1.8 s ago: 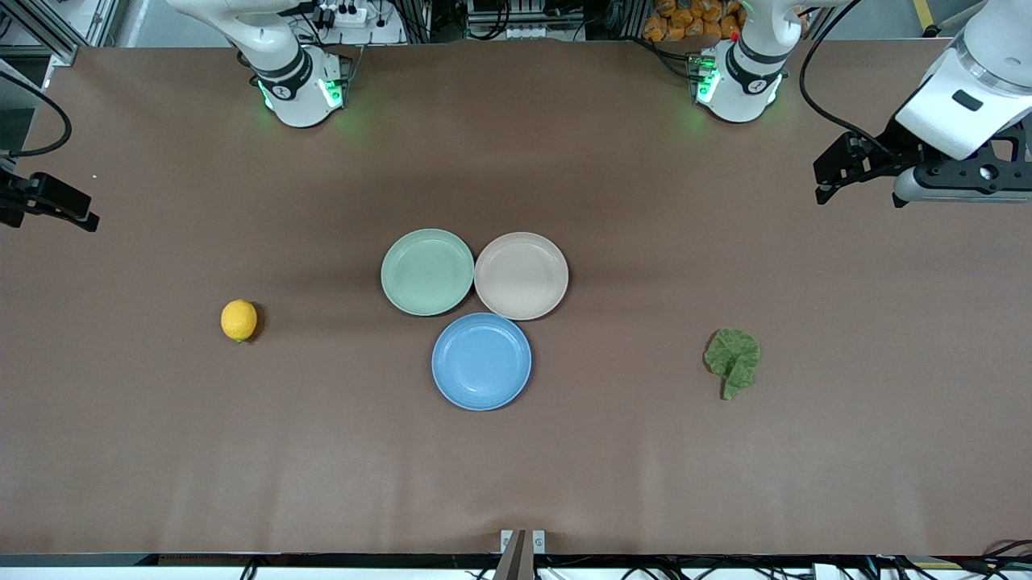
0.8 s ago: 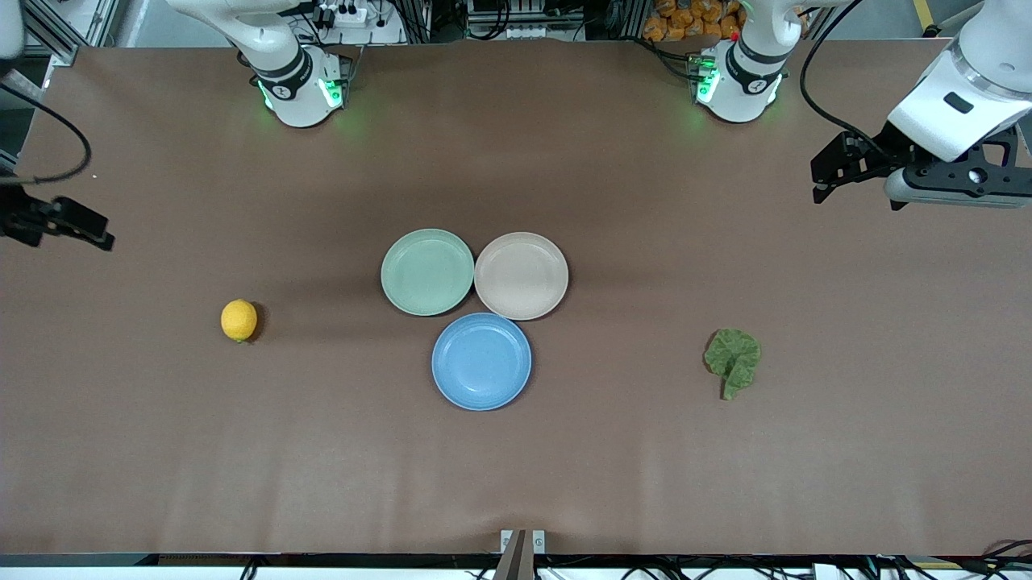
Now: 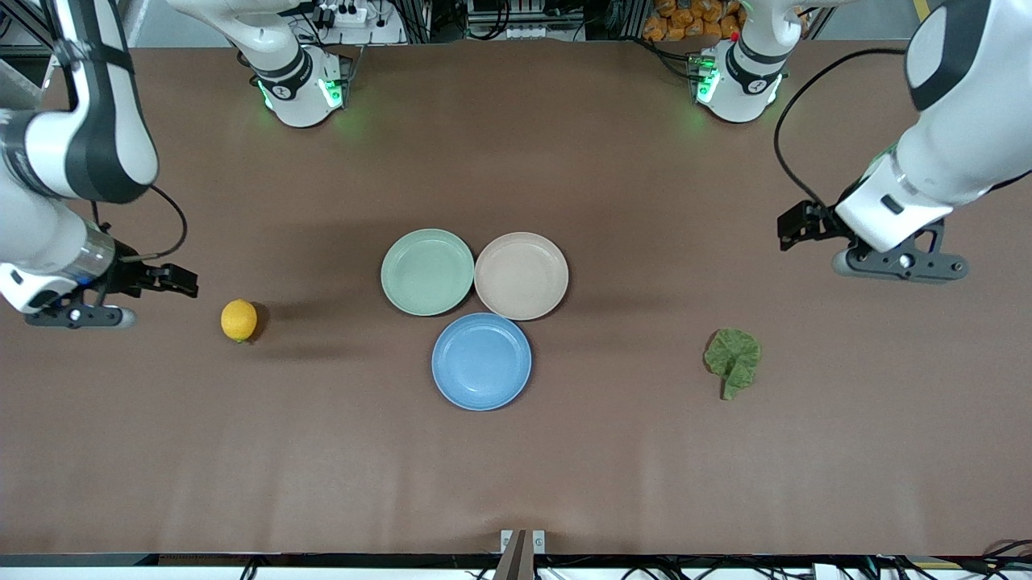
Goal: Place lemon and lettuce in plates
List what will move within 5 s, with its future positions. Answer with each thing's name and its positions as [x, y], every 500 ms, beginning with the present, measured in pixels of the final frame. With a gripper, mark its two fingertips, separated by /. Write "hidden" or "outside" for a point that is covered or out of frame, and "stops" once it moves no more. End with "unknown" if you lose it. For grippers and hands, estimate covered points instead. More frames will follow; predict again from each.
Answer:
yellow lemon: [239, 321] [239, 321] [239, 321] [240, 322] [254, 325] [268, 333] [336, 342] [409, 351] [463, 355] [474, 357] [471, 359]
robot's left gripper: [784, 247]/[845, 253] [770, 281]/[826, 285] [765, 305]/[819, 308] [783, 324]/[837, 324] [734, 345]/[783, 345] [736, 355]/[784, 357] [729, 365]/[776, 366] [716, 363]/[760, 365] [712, 360]/[755, 364] [713, 360]/[741, 362] [736, 369]/[737, 369]
robot's right gripper: [142, 293]/[194, 293] [175, 319]/[223, 316] [203, 327]/[246, 324] [213, 328]/[255, 326] [241, 331]/[269, 330] [252, 340]/[281, 340] [326, 344]/[355, 346] [408, 360]/[437, 361] [454, 364]/[481, 364] [468, 362]/[495, 361] [445, 372]/[485, 372]

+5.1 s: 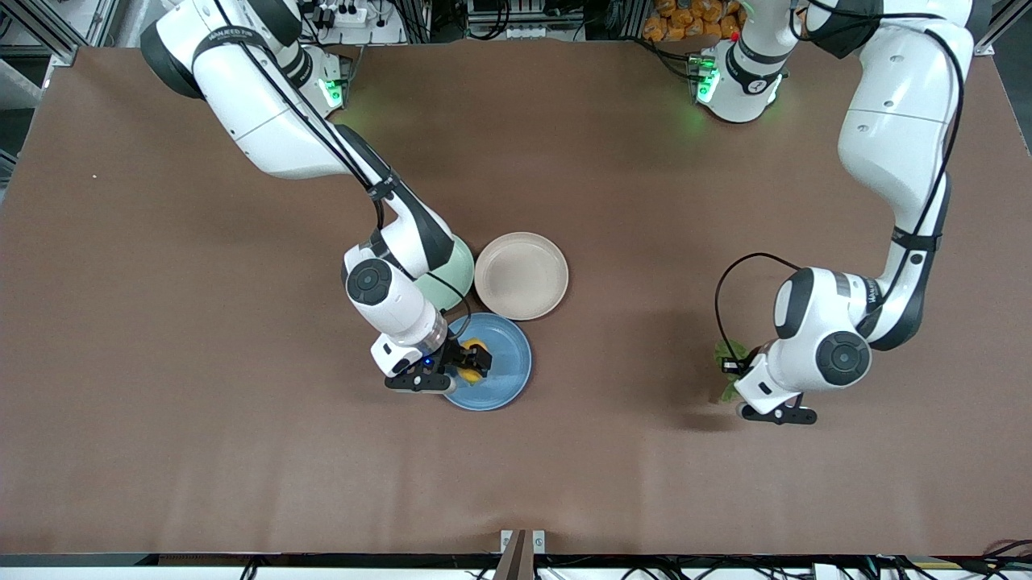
green lettuce leaf: [740, 367] [759, 376] [719, 368] [647, 348] hidden hidden hidden hidden [514, 275] stops
robot's left gripper: [739, 371]/[740, 371] [763, 380]/[764, 380] [723, 370]/[725, 370] [648, 347]/[650, 346] [591, 317]/[592, 317] [542, 283]/[543, 283] [522, 273]/[524, 273] [513, 280]/[531, 277] [543, 322]/[587, 310] [646, 370]/[691, 353] [711, 372]/[757, 354]
robot's right gripper: [445, 373]/[485, 373] [425, 365]/[467, 372] [338, 359]/[386, 366] [232, 349]/[283, 348] [156, 321]/[209, 318] [101, 275]/[159, 277] [50, 252]/[116, 259] [36, 248]/[104, 256] [41, 245]/[107, 252] stops

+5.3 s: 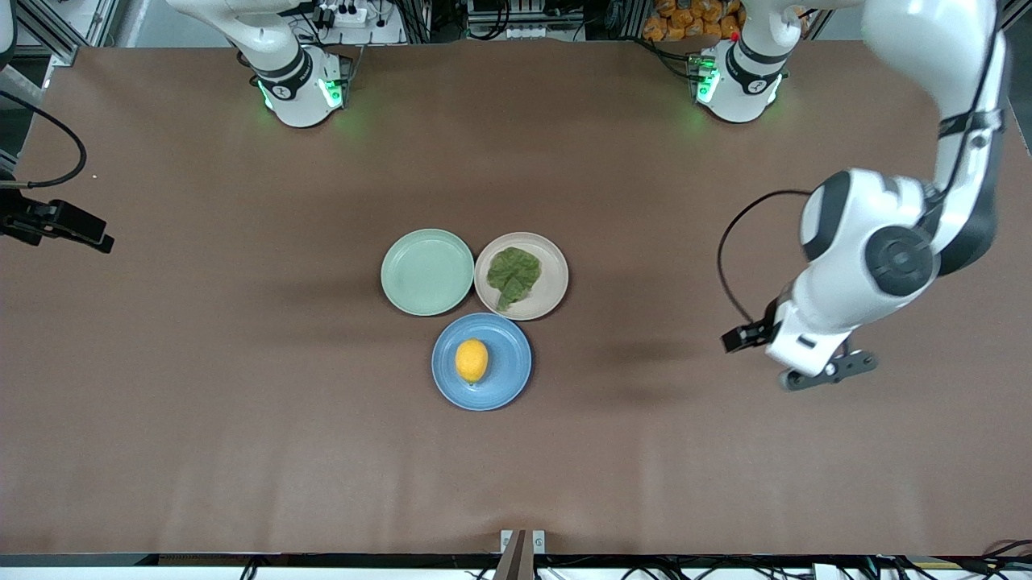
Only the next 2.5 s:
robot's left gripper: [732, 348]/[780, 335] [771, 298]/[821, 285] [809, 283]/[863, 269] [832, 247]/[893, 238] [856, 205]/[926, 201] [857, 196]/[930, 195]

